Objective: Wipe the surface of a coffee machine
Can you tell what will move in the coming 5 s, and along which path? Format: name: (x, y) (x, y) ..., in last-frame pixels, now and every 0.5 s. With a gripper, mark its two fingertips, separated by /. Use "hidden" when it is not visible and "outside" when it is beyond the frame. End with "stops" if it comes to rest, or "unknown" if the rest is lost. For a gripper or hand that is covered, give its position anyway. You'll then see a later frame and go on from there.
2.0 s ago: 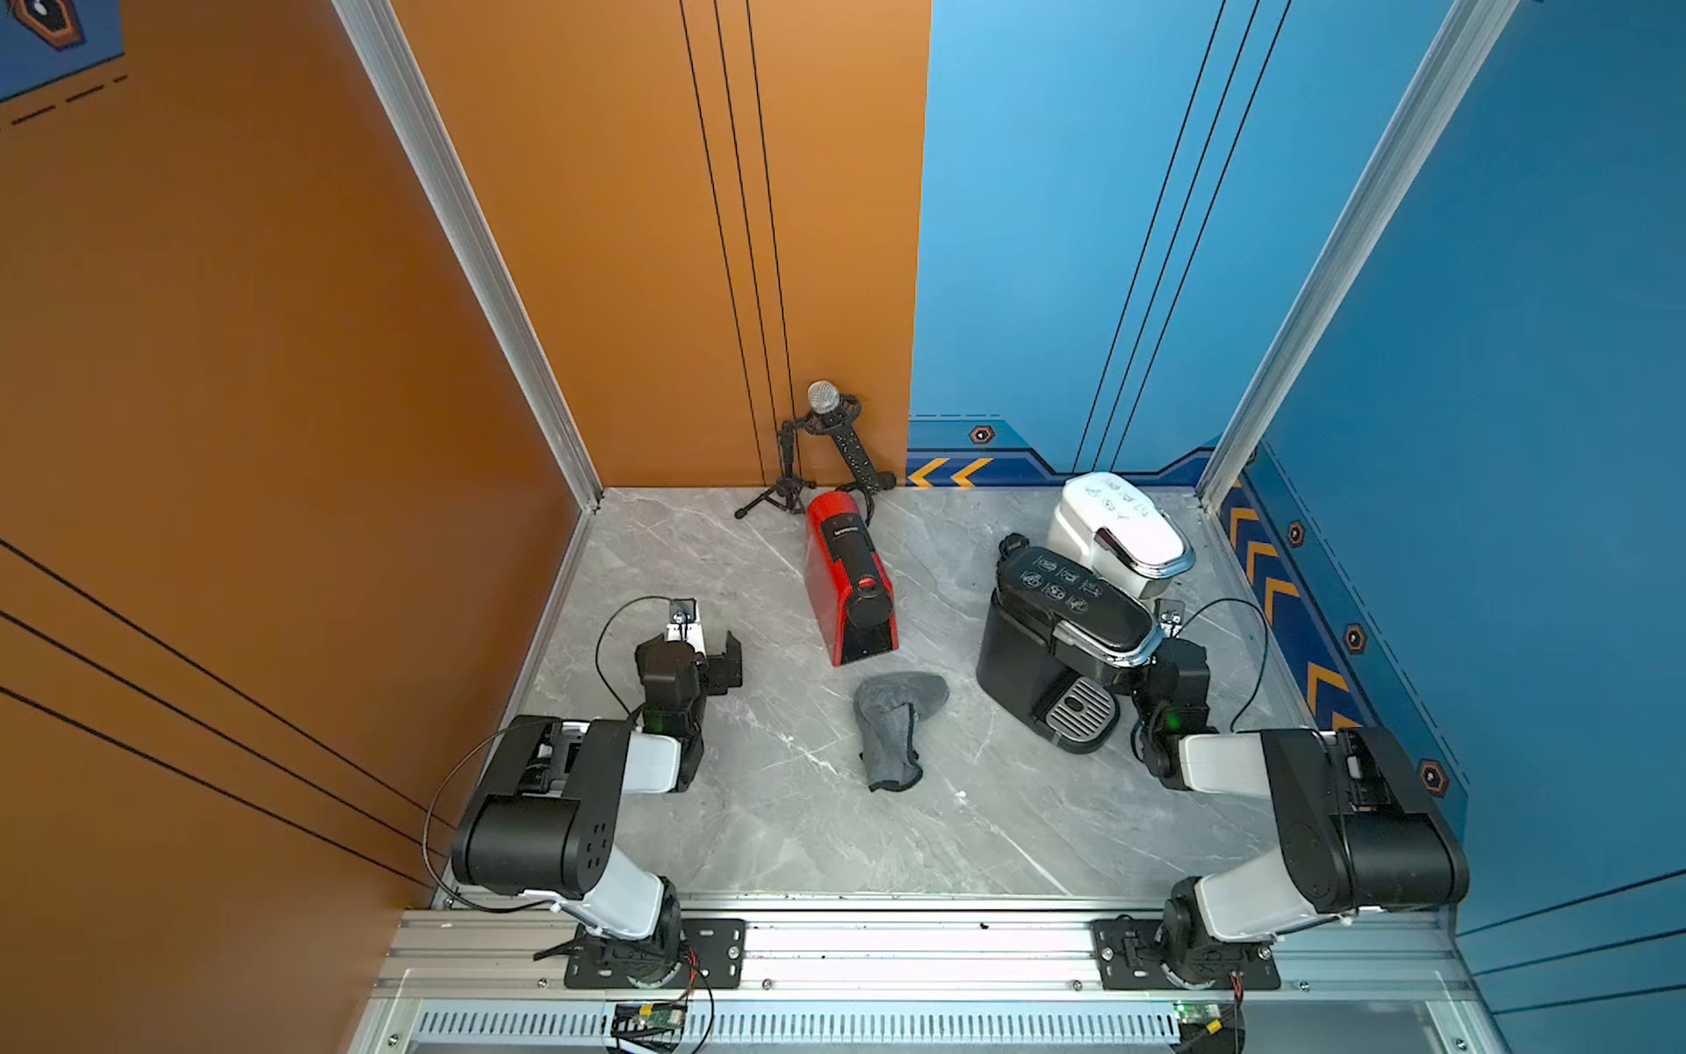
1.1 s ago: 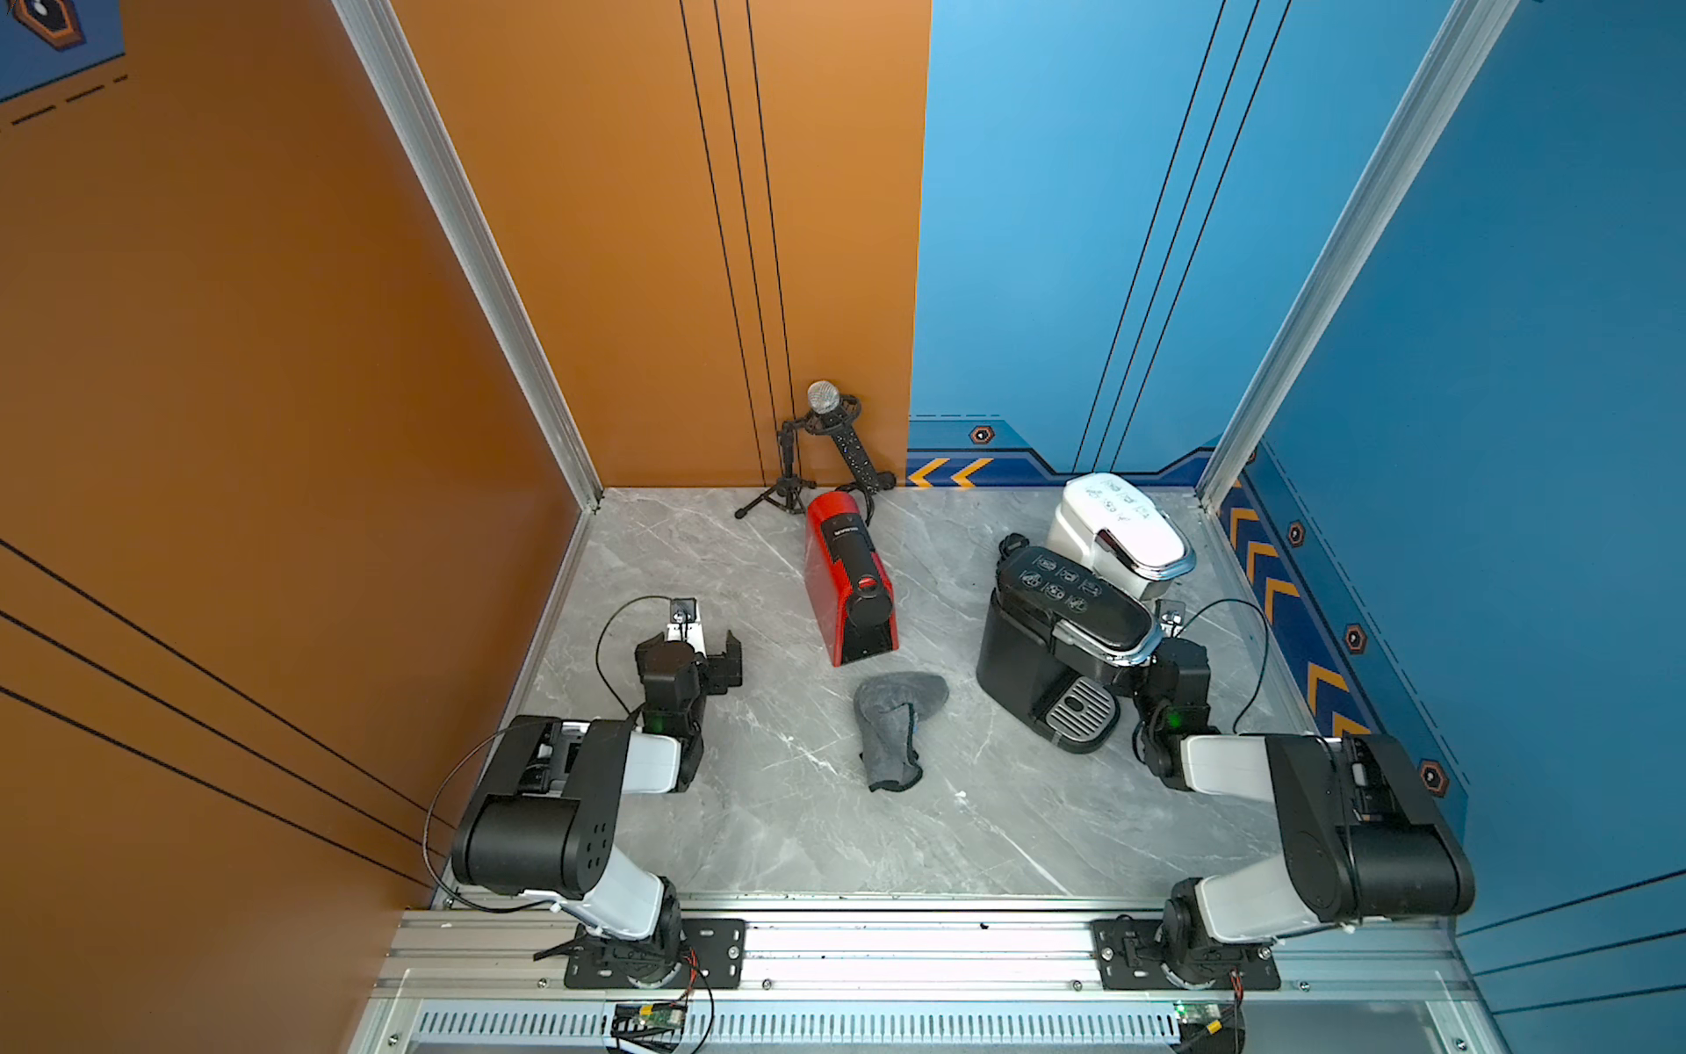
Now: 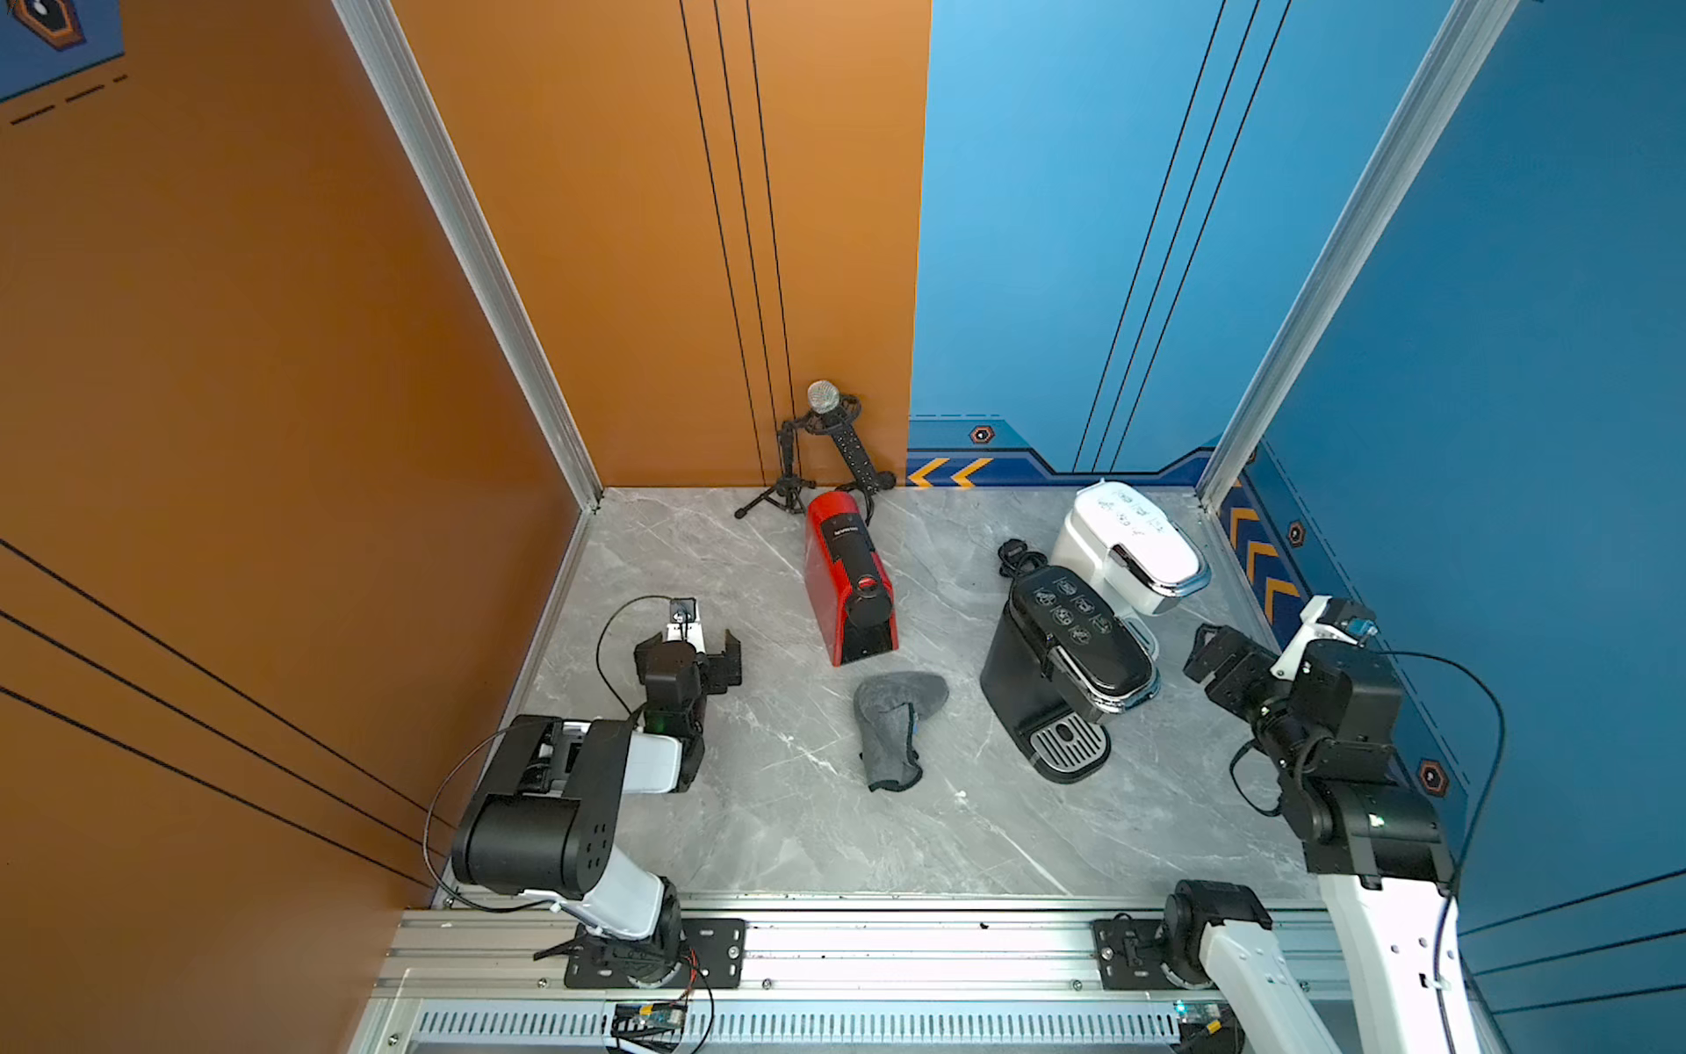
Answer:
gray cloth: (896, 727) (896, 727) (893, 730) (905, 734) (931, 663) (930, 585) (907, 559) (898, 571) (898, 605) (892, 616) (886, 628)
robot's left gripper: (664, 636)/(727, 634) (663, 636)/(726, 634) (664, 636)/(727, 634) (665, 636)/(728, 634) (666, 629)/(731, 629) (689, 568)/(757, 558) (741, 548)/(790, 521) (765, 584)/(812, 556) (765, 640)/(818, 613) (788, 651)/(848, 642) (793, 651)/(840, 655)
robot's right gripper: (1200, 629)/(1269, 669) (937, 664)/(1004, 638) (869, 722)/(929, 689) (901, 743)/(922, 732) (920, 688)/(929, 686) (941, 566)/(950, 565) (893, 552)/(901, 552) (881, 568)/(889, 567) (875, 592)/(884, 591) (886, 607)/(894, 607) (872, 617)/(880, 617)

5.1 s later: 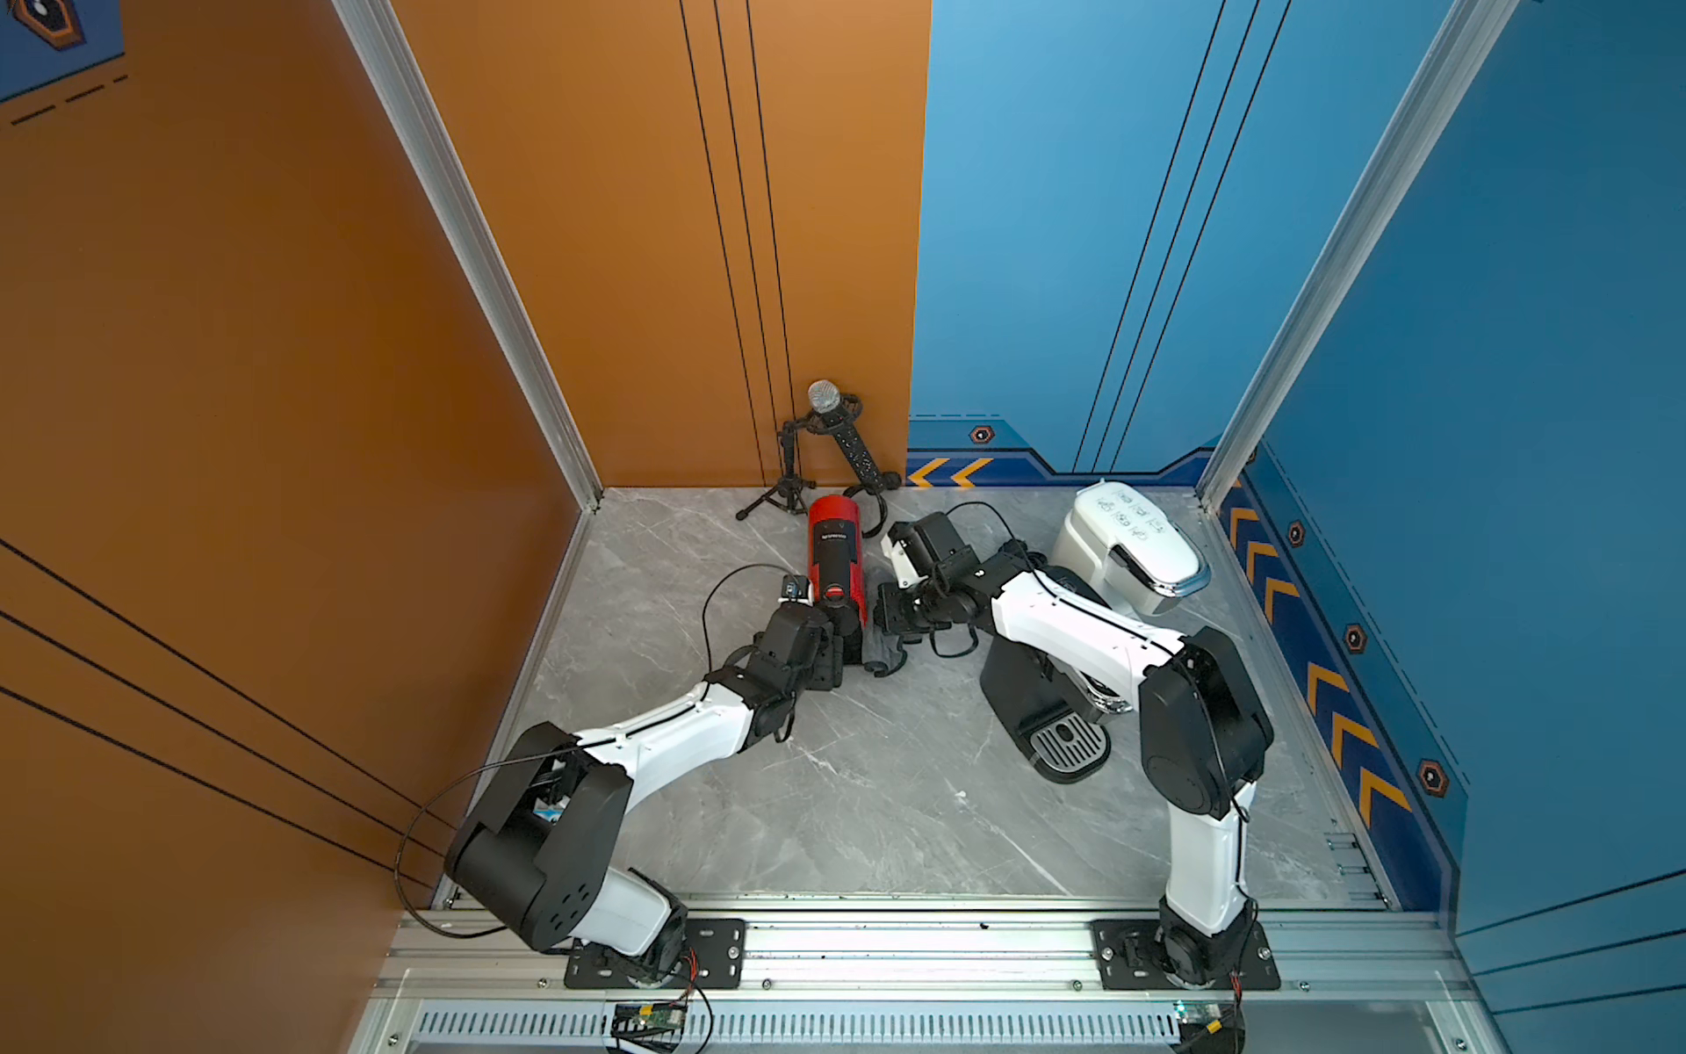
red coffee machine: (835, 580) (837, 573) (832, 573) (828, 574) (832, 575) (829, 578) (816, 600) (796, 646) stops
gray cloth: (885, 630) (887, 639) (889, 641) (891, 643) (902, 637) (909, 630) (909, 630) (909, 630) (812, 608) (779, 634) (800, 566)
robot's left gripper: (788, 642)/(835, 645) (805, 637)/(818, 637) (776, 698)/(777, 698) (767, 677)/(798, 677) (788, 638)/(814, 640) (787, 619)/(796, 619) (765, 661)/(776, 661) (749, 702)/(760, 701) stops
robot's right gripper: (872, 619)/(880, 618) (878, 627)/(886, 627) (878, 632)/(886, 632) (882, 632)/(890, 632) (892, 627)/(900, 628) (905, 624)/(912, 624) (906, 621)/(913, 621) (905, 622)/(912, 622) (836, 599)/(841, 595) (786, 644)/(792, 639) (817, 559)/(824, 556)

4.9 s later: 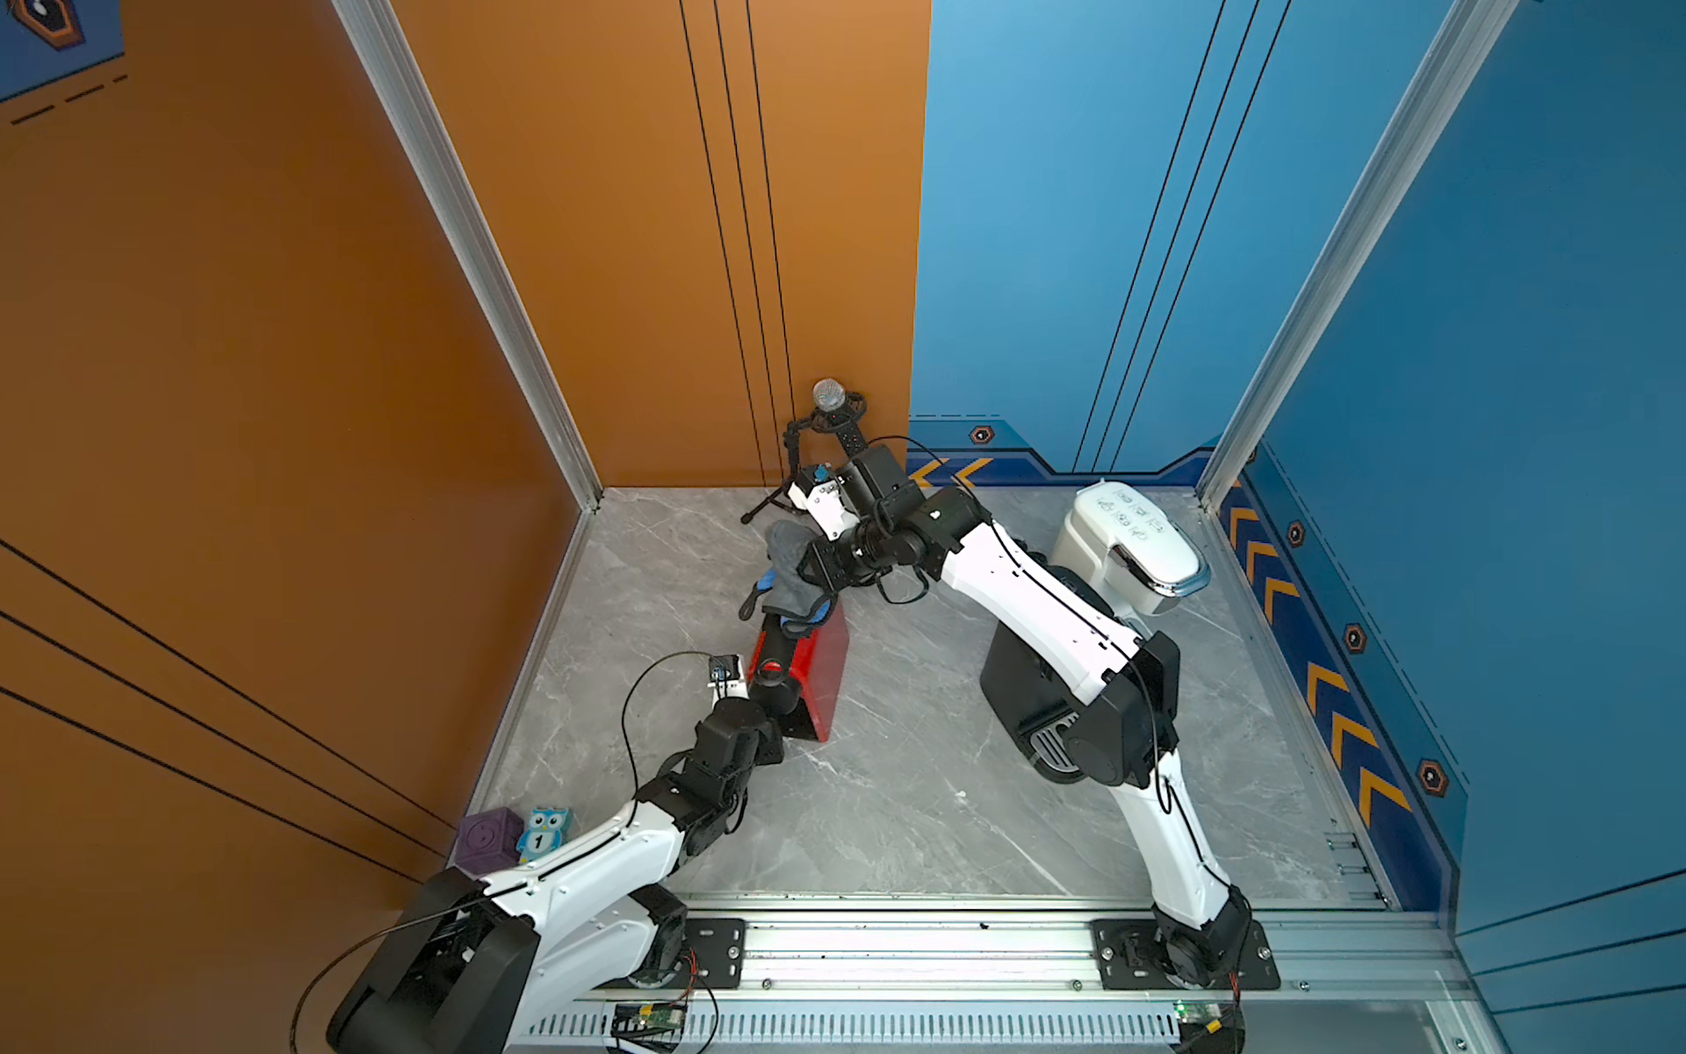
gray cloth: (793, 574) (818, 542) (823, 527) (839, 551) (824, 597) (808, 632) (822, 646) (837, 660) (841, 636) (842, 599) (843, 561)
robot's right gripper: (802, 574)/(809, 571) (841, 559)/(848, 559) (812, 533)/(819, 534) (833, 574)/(840, 574) (803, 577)/(812, 574) (827, 640)/(834, 638) (839, 678)/(846, 676) (821, 631)/(829, 629) (841, 699)/(849, 697) (817, 601)/(825, 599) (827, 538)/(834, 538)

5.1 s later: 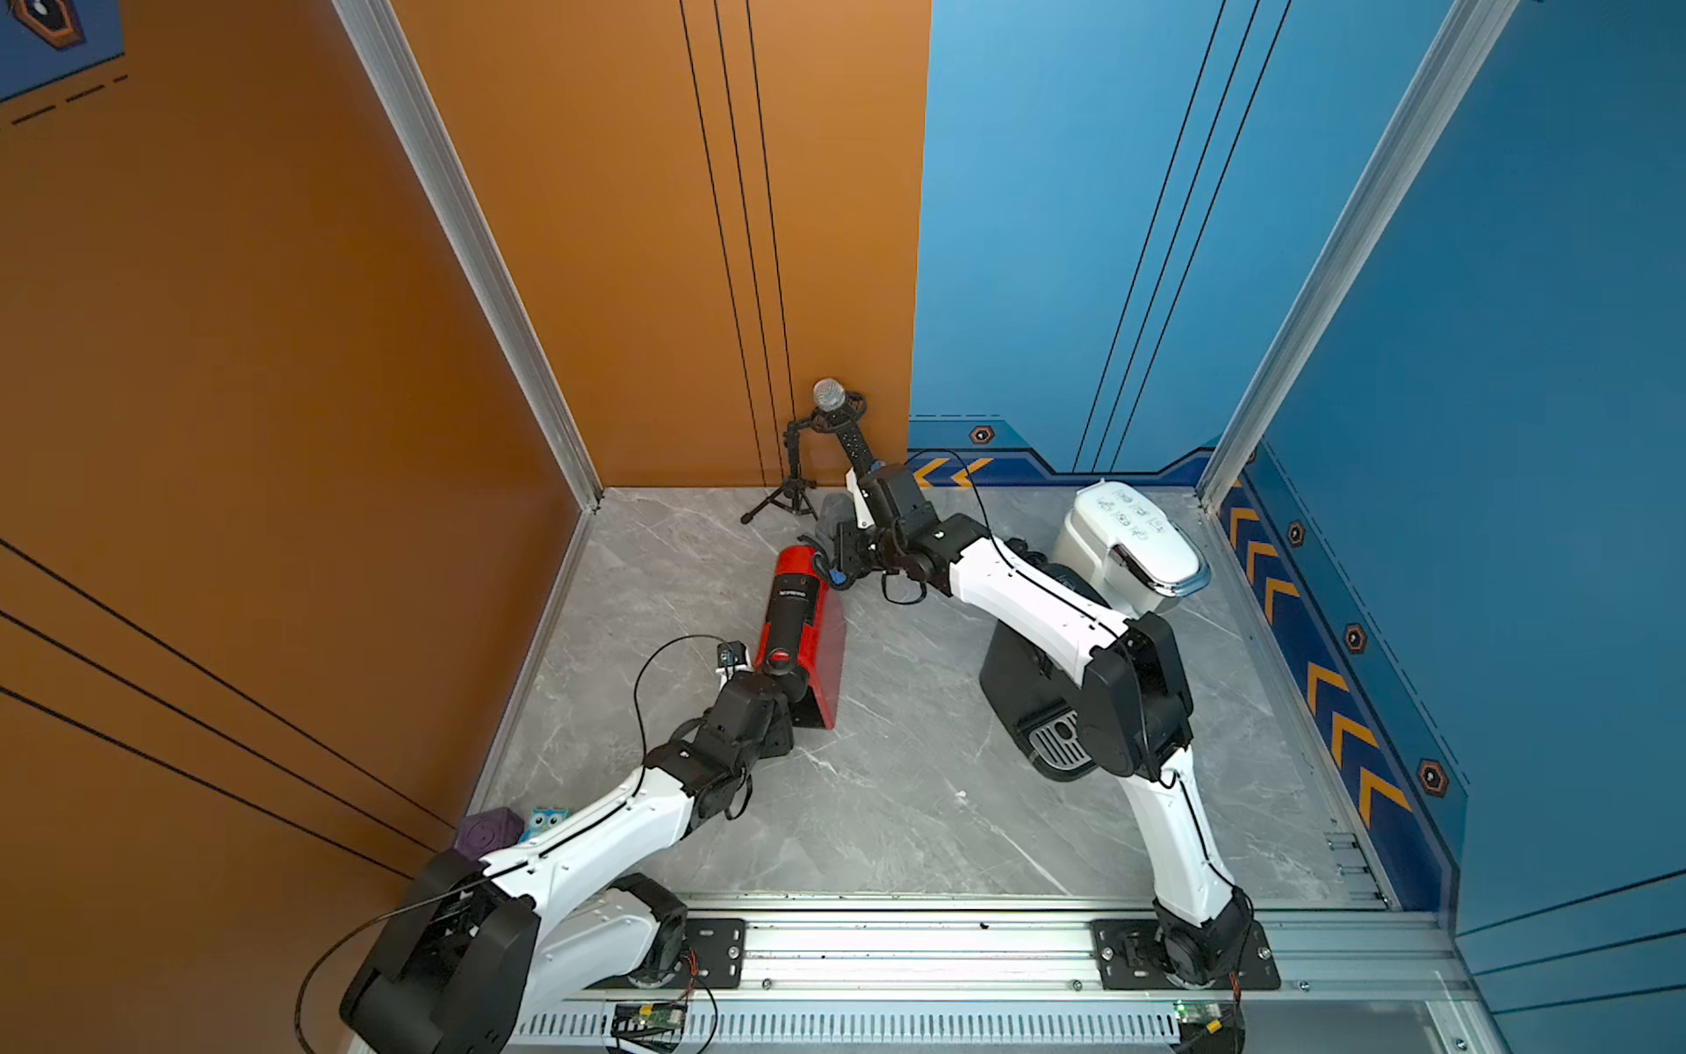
red coffee machine: (801, 638) (790, 667) (784, 648) (782, 648) (782, 648) (782, 648) (769, 630) (765, 617) stops
gray cloth: (843, 551) (851, 572) (852, 581) (865, 573) (869, 567) (867, 567) (875, 572) (864, 550) (845, 512) (849, 573) (829, 568)
robot's left gripper: (744, 713)/(784, 708) (724, 748)/(763, 744) (676, 711)/(712, 693) (673, 649)/(703, 630) (697, 743)/(722, 715) (729, 753)/(744, 719) (715, 708)/(726, 675) (681, 631)/(690, 603) (677, 670)/(688, 644) (689, 665)/(704, 639) (681, 653)/(697, 628)
robot's right gripper: (832, 547)/(840, 547) (851, 571)/(859, 571) (850, 585)/(858, 584) (881, 561)/(888, 561) (874, 564)/(882, 564) (874, 561)/(882, 561) (881, 568)/(888, 568) (869, 558)/(875, 558) (857, 506)/(863, 507) (823, 573)/(830, 574) (826, 572)/(833, 573)

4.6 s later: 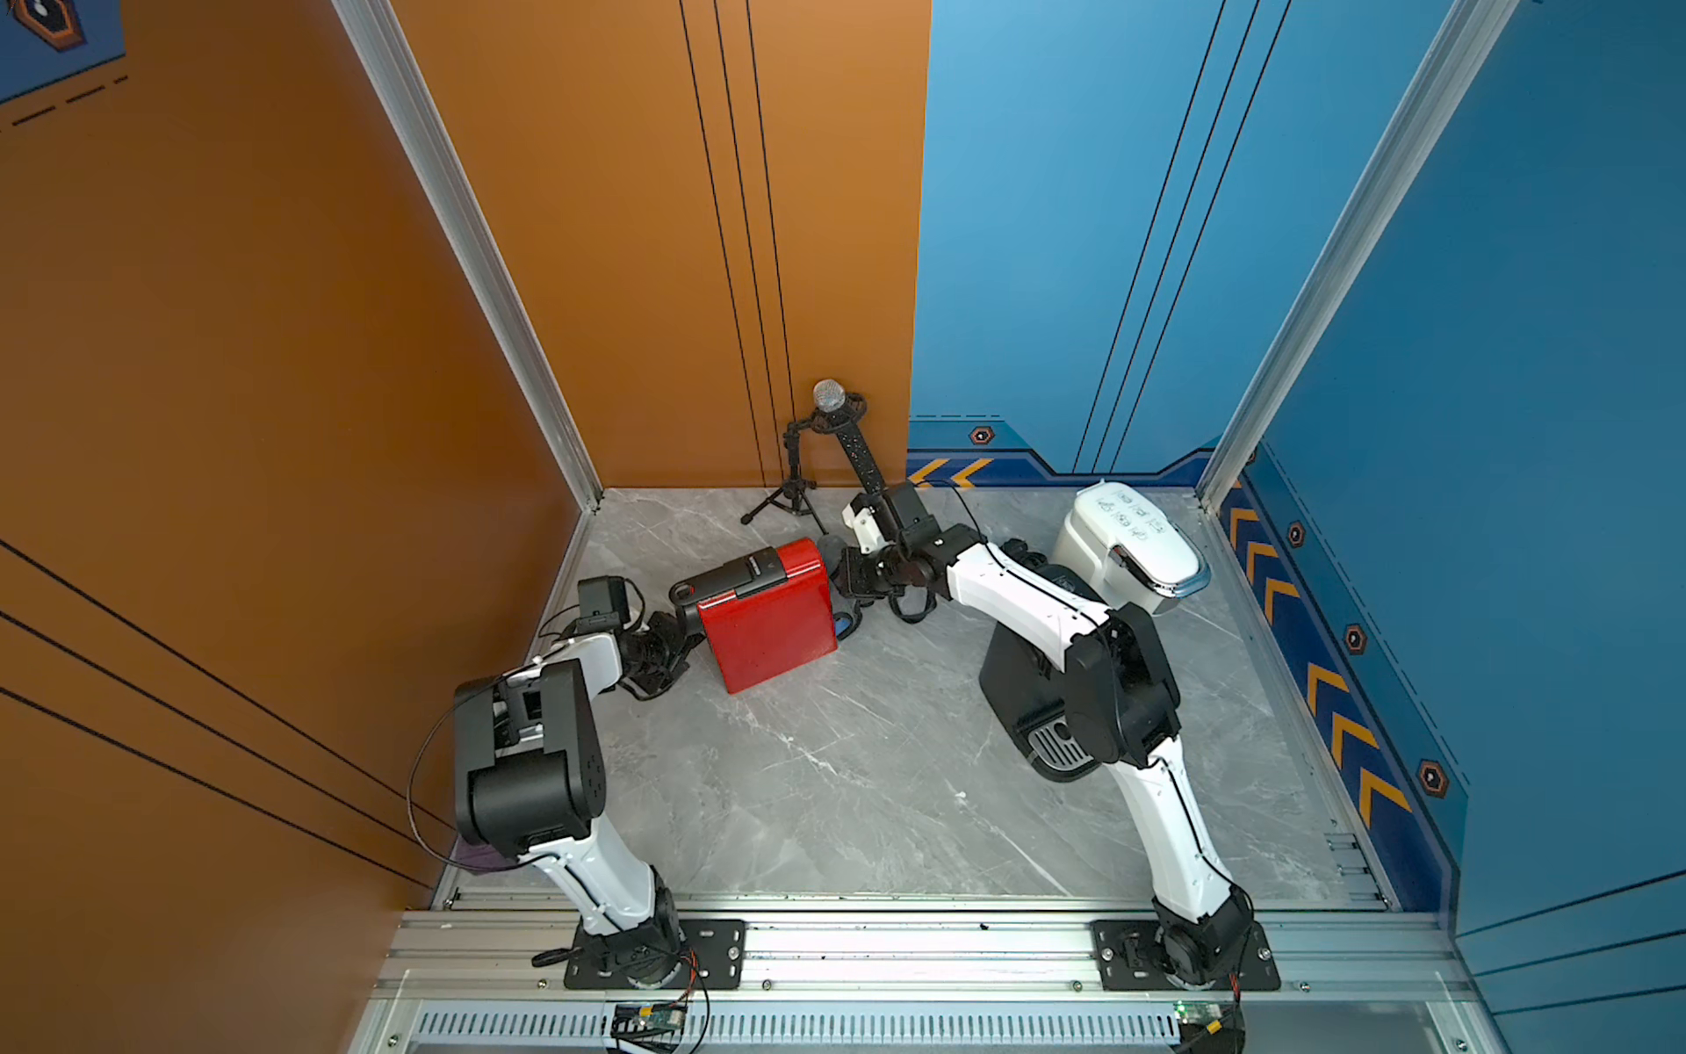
red coffee machine: (761, 614) (760, 613) (759, 611) (759, 611) (757, 611) (756, 611) (756, 611) (757, 611) (758, 611) (759, 611) (805, 609)
gray cloth: (851, 590) (823, 563) (796, 535) (842, 575) (845, 608) (844, 615) (845, 616) (846, 618) (847, 620) (848, 621) (864, 580)
robot's left gripper: (688, 661)/(703, 635) (681, 653)/(697, 628) (682, 657)/(698, 632) (683, 663)/(700, 638) (691, 674)/(709, 648) (690, 674)/(709, 648) (690, 674)/(709, 648) (690, 674)/(709, 648) (690, 674)/(708, 648) (690, 674)/(709, 649) (761, 705)/(785, 684)
robot's right gripper: (827, 584)/(834, 584) (823, 554)/(830, 555) (792, 541)/(798, 541) (841, 553)/(847, 554) (827, 602)/(834, 602) (828, 596)/(835, 596) (825, 572)/(831, 572) (829, 614)/(836, 614) (819, 546)/(826, 546) (830, 620)/(837, 620) (883, 535)/(890, 536)

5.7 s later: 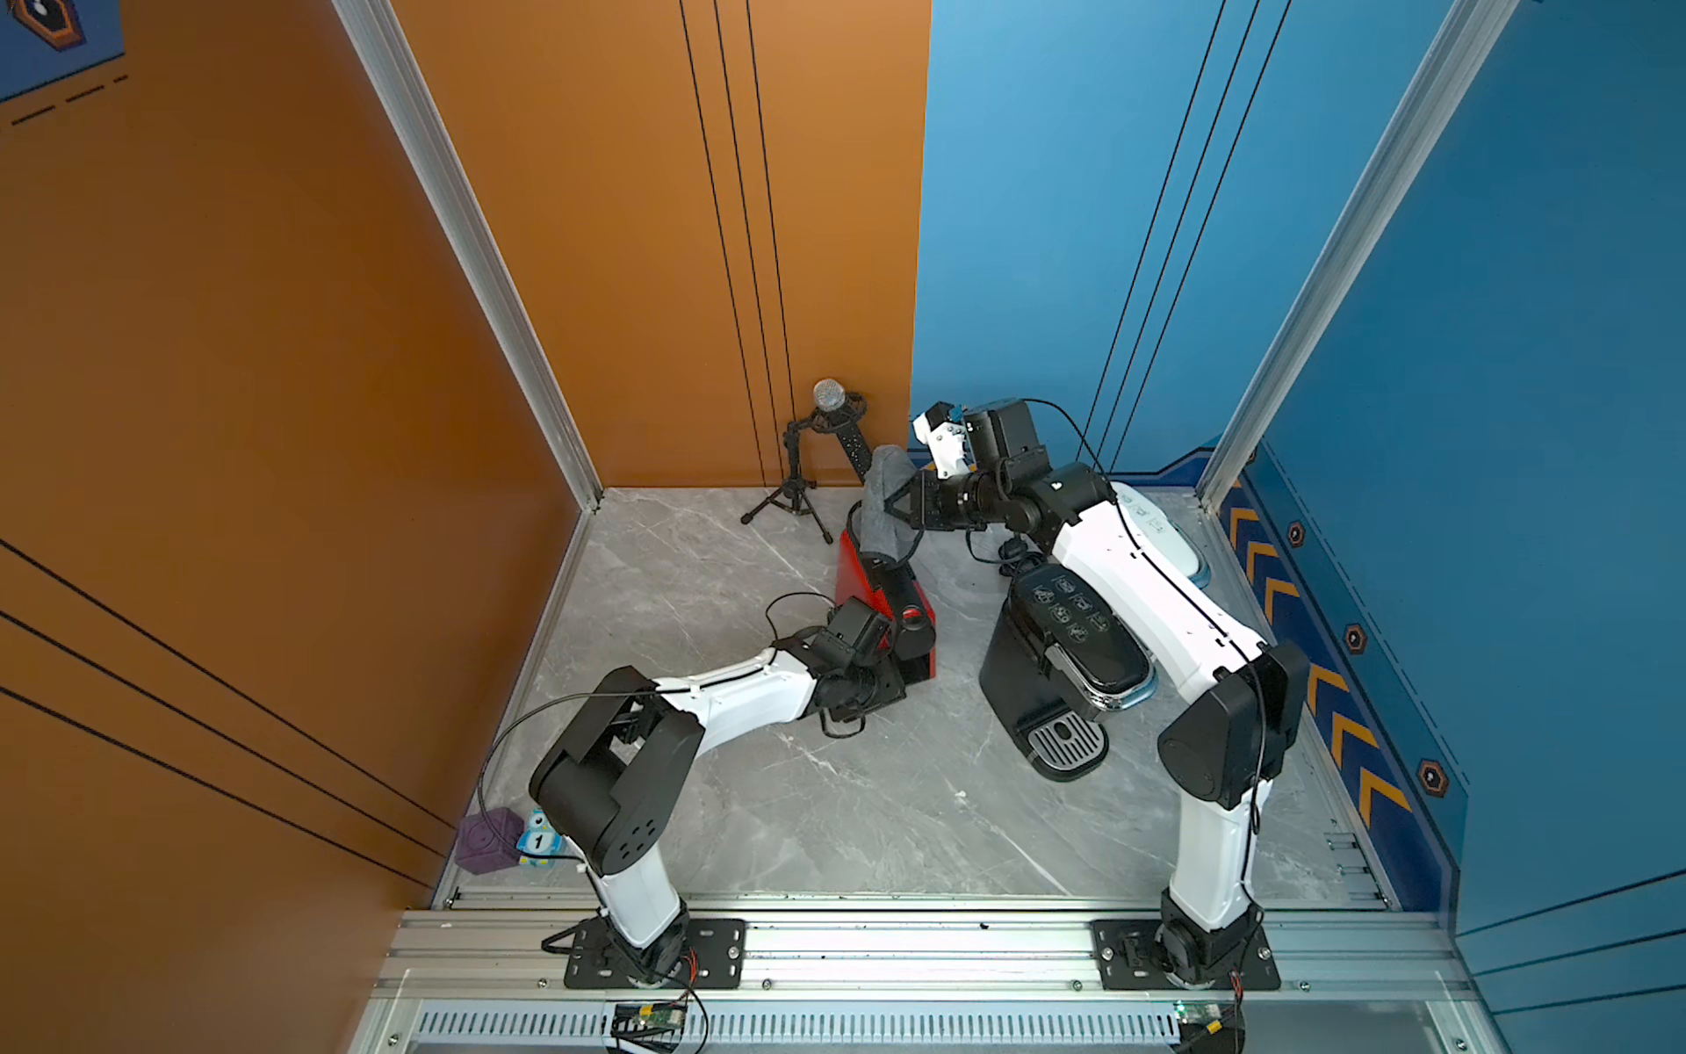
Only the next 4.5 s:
gray cloth: (890, 506) (893, 499) (870, 554) (856, 587) (838, 598) (824, 618) (832, 645) (840, 672) (838, 591) (830, 630)
robot's left gripper: (875, 698)/(905, 685) (849, 676)/(878, 664) (829, 585)/(866, 573) (848, 557)/(875, 536) (865, 560)/(867, 559) (804, 578)/(809, 575) (840, 585)/(845, 582) (841, 640)/(846, 637) (838, 538)/(842, 535) (835, 602)/(840, 598)
robot's right gripper: (888, 505)/(896, 505) (902, 497)/(909, 497) (878, 549)/(885, 547) (860, 583)/(866, 579) (856, 593)/(862, 588) (918, 566)/(948, 558) (933, 581)/(964, 575) stops

